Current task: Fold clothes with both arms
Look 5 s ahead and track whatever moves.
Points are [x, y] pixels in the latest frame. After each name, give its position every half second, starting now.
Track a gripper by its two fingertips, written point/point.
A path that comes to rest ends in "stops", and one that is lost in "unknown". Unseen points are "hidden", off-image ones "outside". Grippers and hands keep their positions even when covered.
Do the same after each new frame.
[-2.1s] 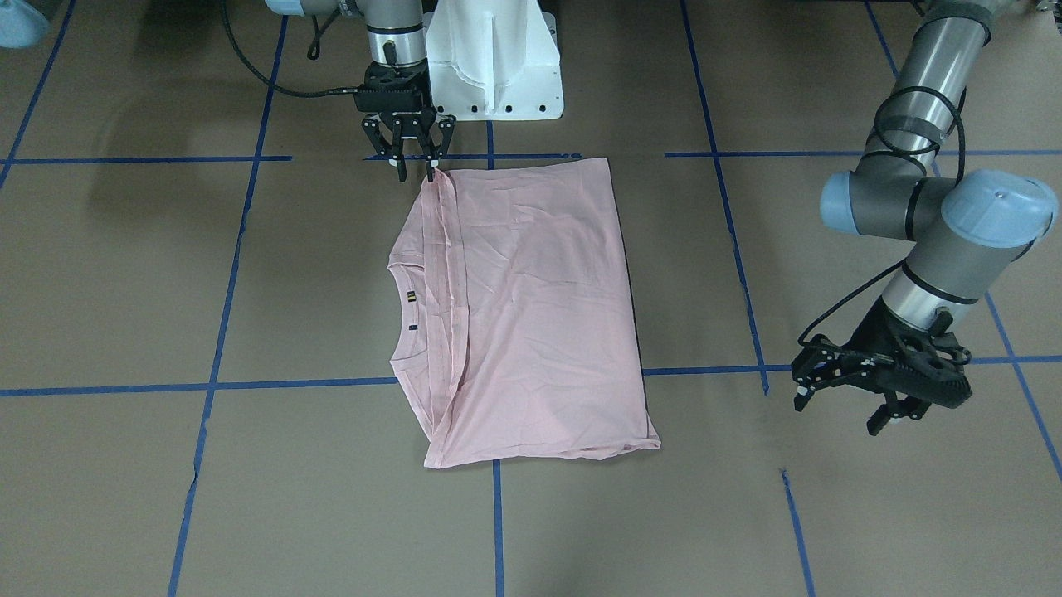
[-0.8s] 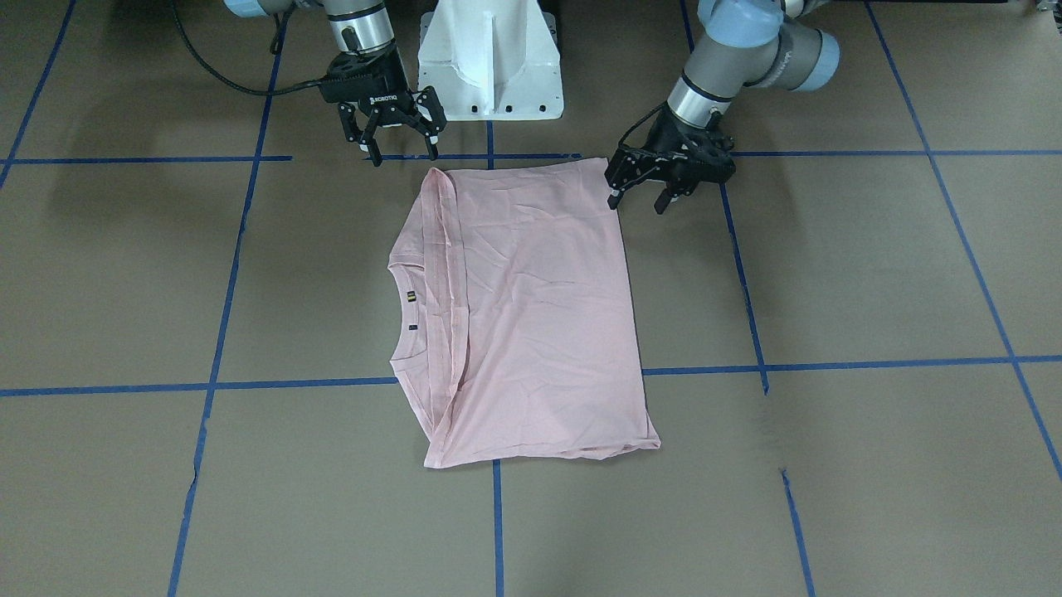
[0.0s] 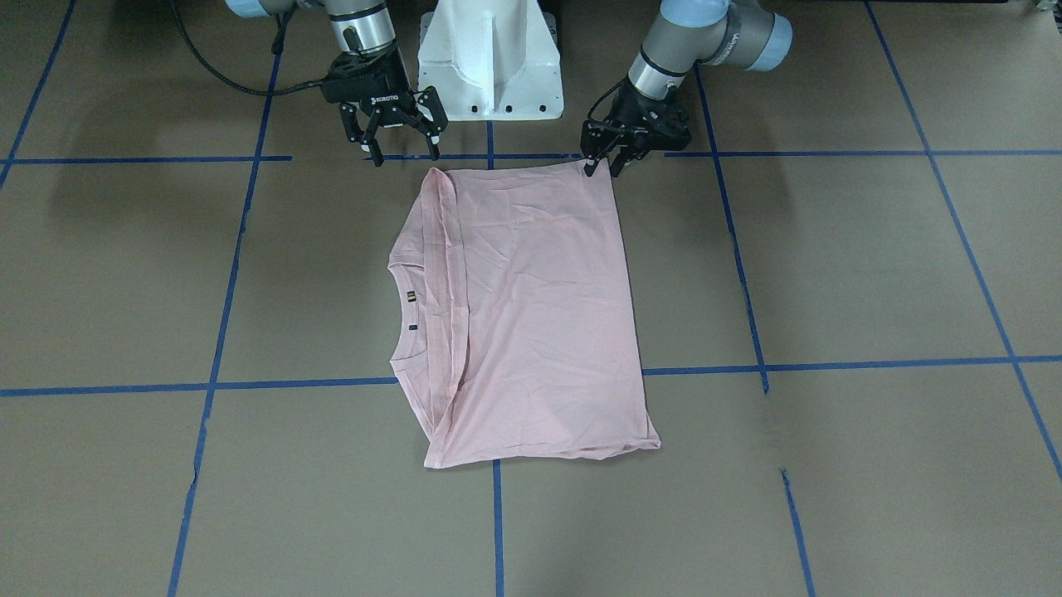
pink T-shirt: [519, 315] [519, 315] [519, 315] [519, 315] [519, 315] [519, 315] [519, 315] [519, 312] [519, 309] [515, 280] [501, 194]
robot's left gripper: [611, 175]/[587, 174] [606, 168]/[584, 167] [594, 166]/[593, 166] [591, 166]/[590, 166] [590, 166]/[589, 166] [590, 165]/[589, 165] [590, 165]/[589, 165] [590, 166]/[589, 166] [590, 166]/[590, 166] [588, 120]/[588, 120] [592, 20]/[591, 20]
robot's right gripper: [435, 160]/[383, 165] [435, 159]/[384, 165] [439, 159]/[388, 164] [458, 169]/[414, 169] [452, 193]/[415, 188] [457, 199]/[422, 194] [459, 199]/[425, 193] [456, 199]/[426, 194] [443, 197]/[441, 196] [436, 154]/[434, 154] [404, 82]/[402, 82]

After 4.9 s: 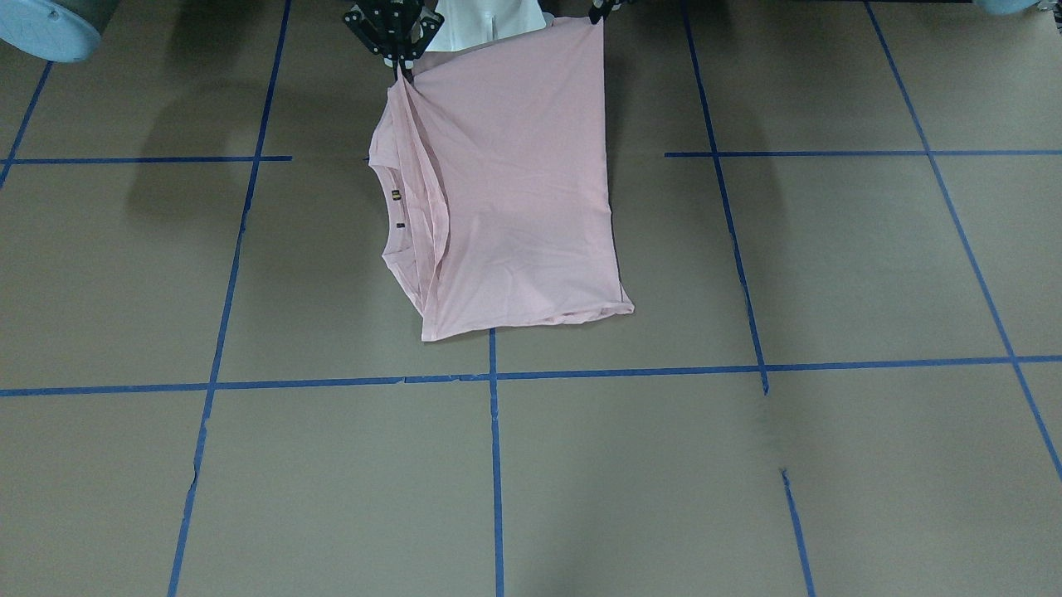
pink T-shirt: [501, 191] [503, 211] [505, 231] [506, 248] [503, 256] [501, 265] stops
robot's left gripper: [594, 23]/[593, 22] [585, 82]/[584, 82] [594, 190]/[593, 190] [604, 234]/[603, 234] [609, 243]/[608, 243] [617, 248]/[612, 248] [654, 252]/[607, 248] [661, 249]/[603, 244] [659, 249]/[601, 243] [659, 248]/[600, 243] [671, 248]/[611, 238]
robot's right gripper: [406, 84]/[404, 84] [411, 125]/[408, 125] [438, 229]/[436, 228] [451, 276]/[449, 276] [440, 296]/[438, 295] [444, 305]/[429, 302] [487, 280]/[430, 272] [490, 255]/[435, 251] [477, 307]/[420, 299] [455, 376]/[396, 364] [404, 367]/[338, 364]

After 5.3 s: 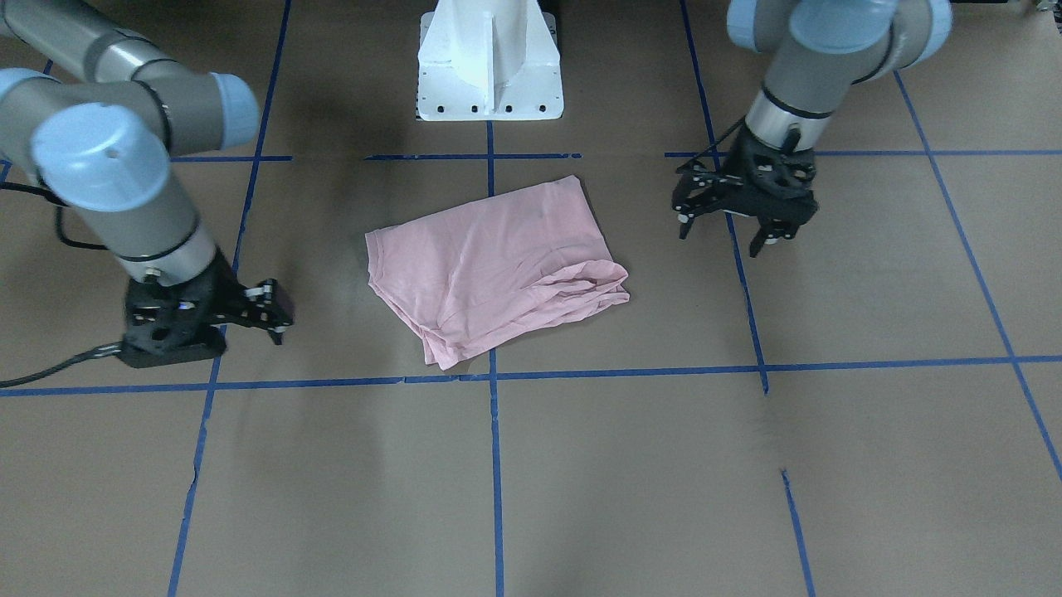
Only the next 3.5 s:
robot's left gripper: [747, 254]/[683, 237] [976, 263]/[900, 238] outside/[1037, 246] outside outside outside stops
robot's right gripper: [281, 341]/[207, 351] [11, 299]/outside outside outside outside stops

